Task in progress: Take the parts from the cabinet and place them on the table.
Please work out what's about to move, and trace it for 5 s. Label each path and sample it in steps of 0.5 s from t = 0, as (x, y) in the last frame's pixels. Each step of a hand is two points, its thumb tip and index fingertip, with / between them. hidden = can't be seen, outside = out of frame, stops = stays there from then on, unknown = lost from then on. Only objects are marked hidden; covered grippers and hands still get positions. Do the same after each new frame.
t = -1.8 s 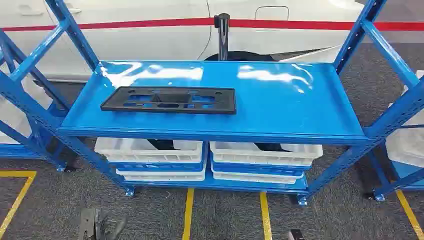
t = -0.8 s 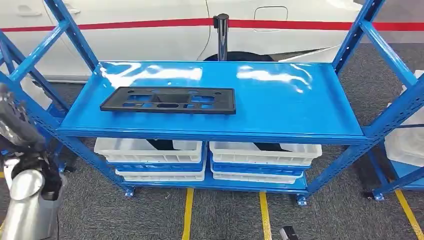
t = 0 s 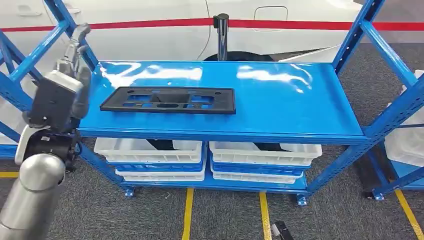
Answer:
black license plate holder: (170, 100) (159, 102) (149, 104) (162, 106) (154, 111) (157, 116) (160, 122) (164, 128) (154, 135) (160, 138) (161, 137)
left robot hand: (86, 68)/(88, 27) (132, 102)/(131, 63) (169, 135)/(166, 99) (158, 141)/(156, 111) (139, 147)/(139, 119) (141, 145)/(140, 114) (142, 142)/(141, 110) (146, 141)/(144, 108) (147, 142)/(146, 109) (154, 152)/(156, 114) (151, 155)/(156, 116)

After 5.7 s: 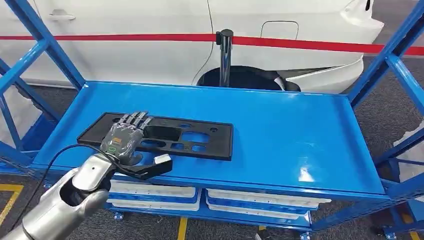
black license plate holder: (158, 136) (156, 137) (153, 138) (151, 133) (142, 74) (52, 36) (25, 34) (20, 38) (13, 43) (11, 46) (9, 48)
left robot hand: (142, 156)/(152, 118) (137, 152)/(146, 126) (133, 149)/(140, 135) (130, 146)/(136, 136) (121, 116)/(113, 104) (62, 84)/(42, 77) (35, 78)/(15, 73) (25, 79)/(7, 76) (11, 79)/(0, 79) (5, 81)/(0, 83) (3, 84)/(0, 84)

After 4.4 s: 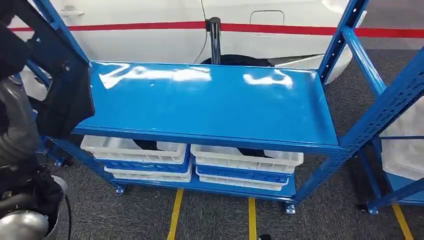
black license plate holder: (11, 45) (10, 47) (8, 50) (7, 52) (6, 54) (5, 56) (11, 60) (9, 68) (5, 104) (3, 114) (3, 114)
left robot hand: (5, 81)/(0, 82) (4, 83)/(0, 84) (2, 86)/(0, 86) (1, 90)/(0, 88) (1, 94)/(0, 91) (0, 99)/(0, 94) (5, 97)/(0, 94) (4, 101)/(0, 101) outside outside (0, 152)/(0, 143)

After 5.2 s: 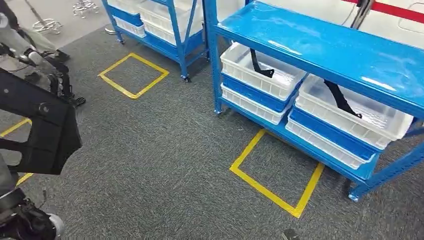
black license plate holder: (3, 114) (3, 117) (3, 118) (5, 109) (5, 107) (5, 101) stops
left robot hand: (0, 152)/(0, 143) (0, 151)/(0, 142) (0, 143)/(0, 137) (3, 133)/(0, 129) (7, 133)/(0, 129) (6, 127)/(0, 124) (7, 127)/(0, 124) stops
human hand: outside outside outside outside outside (42, 133)/(41, 139) (81, 113)/(79, 120) (121, 100)/(119, 107) (157, 94)/(155, 101) (189, 92)/(186, 98) (221, 89)/(217, 94)

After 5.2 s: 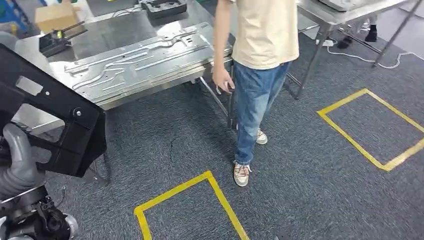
black license plate holder: (5, 98) (5, 95) (5, 92) (7, 91) (12, 92) (13, 91) (13, 92) (19, 88) (79, 73) (160, 59) (235, 71)
left robot hand: (10, 125)/(0, 123) (12, 123)/(0, 121) (14, 122)/(0, 120) (18, 122)/(2, 120) (26, 128)/(9, 122) (25, 129)/(9, 123) (24, 131)/(9, 124) (33, 122)/(15, 118) (77, 118)/(61, 110) (128, 113)/(120, 99) (183, 112)/(186, 93)
human hand: (234, 88)/(230, 93) (272, 96)/(268, 101) (308, 107)/(301, 112) (336, 122)/(328, 127) (344, 135)/(335, 140) (370, 174)/(359, 174) (393, 224)/(379, 223) outside outside outside outside

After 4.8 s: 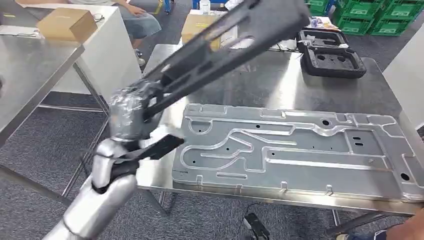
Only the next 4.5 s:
black license plate holder: (215, 53) (257, 94) (269, 122) (278, 138) (278, 159) (278, 166) (278, 164) stops
left robot hand: (159, 106)/(159, 88) (211, 122)/(218, 103) (231, 138)/(238, 123) (241, 149)/(249, 131) (251, 152)/(261, 121) (229, 147)/(240, 110) (185, 137)/(195, 99) (141, 130)/(150, 91) (97, 134)/(99, 94) (52, 138)/(48, 96)

